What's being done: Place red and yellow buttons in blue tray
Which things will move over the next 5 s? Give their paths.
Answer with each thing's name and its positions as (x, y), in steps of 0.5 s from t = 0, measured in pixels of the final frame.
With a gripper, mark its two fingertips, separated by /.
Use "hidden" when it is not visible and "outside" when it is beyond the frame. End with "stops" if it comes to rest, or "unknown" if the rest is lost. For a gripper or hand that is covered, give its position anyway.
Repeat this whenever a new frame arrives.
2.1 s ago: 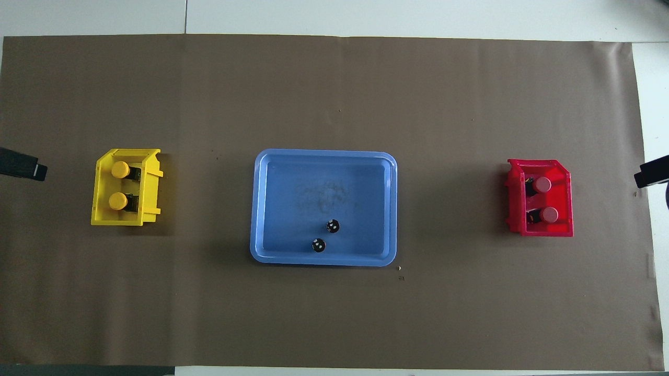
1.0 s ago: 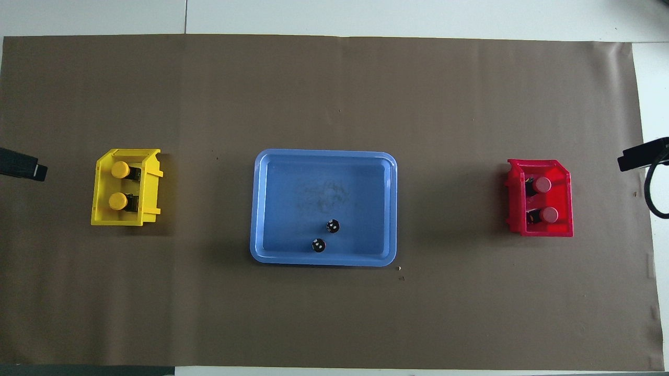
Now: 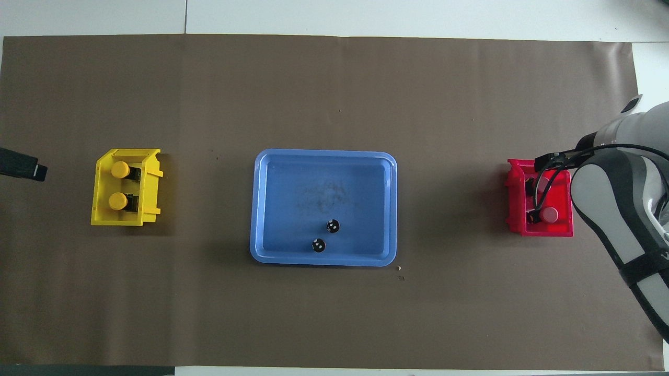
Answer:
red button: (539, 186) (539, 186) (539, 186) (539, 186) (542, 184) (553, 166) (458, 155) hidden hidden (338, 191) (338, 191)
robot's left gripper: (38, 172)/outside (41, 185)/outside (59, 187)/outside (55, 192)/outside (61, 180)/outside (110, 160)/(53, 158) (234, 168)/(186, 172) (243, 171)/(197, 176) (144, 141)/(100, 143) (132, 150)/(101, 150) (130, 160)/(100, 160)
robot's right gripper: (567, 164)/(537, 167) (559, 173)/(531, 176) (558, 177)/(531, 179) (557, 179)/(530, 181) (551, 181)/(531, 184) (576, 159)/(558, 163) (464, 138)/(444, 138) (389, 162)/(371, 161) (349, 188)/(332, 187) (381, 173)/(341, 168) (562, 154)/(515, 158)

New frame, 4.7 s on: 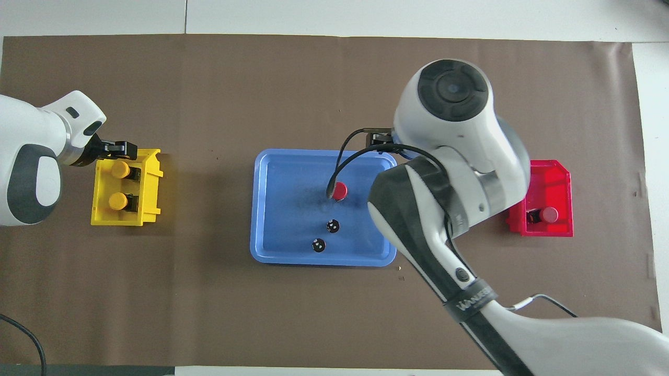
red button: (544, 215) (544, 215) (544, 215) (544, 215) (545, 215) (547, 214) (496, 175) hidden hidden hidden (377, 191)
yellow button: (125, 170) (125, 170) (125, 168) (153, 154) hidden hidden hidden (307, 191) stops
robot's left gripper: (130, 154)/(100, 154) (132, 165)/(103, 165) (125, 164)/(108, 164) (156, 146)/(136, 147) (293, 185)/(276, 189) (309, 184)/(290, 190) (229, 163)/(183, 167) (118, 165)/(73, 163) (123, 190)/(92, 188) (128, 196)/(100, 194) (130, 200)/(103, 199)
robot's right gripper: (440, 150)/(395, 147) (593, 170)/(549, 175) (571, 192)/(537, 197) (562, 205)/(532, 209) (558, 210)/(531, 213) (559, 212)/(543, 215) (568, 171)/(550, 174) (404, 170)/(385, 169) (391, 185)/(374, 185) (389, 191)/(373, 191) (407, 178)/(373, 176)

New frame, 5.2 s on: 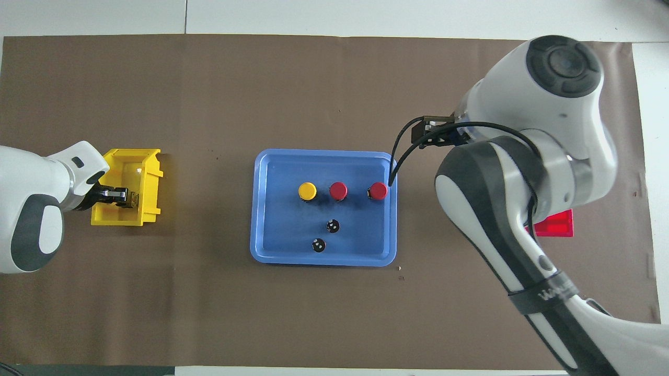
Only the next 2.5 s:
yellow button: (123, 200) (164, 169) (270, 187) (281, 188) stops
robot's left gripper: (123, 196)/(106, 195) (154, 160)/(134, 162) (272, 182)/(255, 186) (280, 185)/(264, 188) (288, 182)/(250, 189) (204, 159)/(156, 157)
robot's right gripper: (470, 148)/(424, 144) (645, 152)/(588, 149) outside/(657, 168) outside/(650, 169) outside/(644, 170) outside/(623, 171)

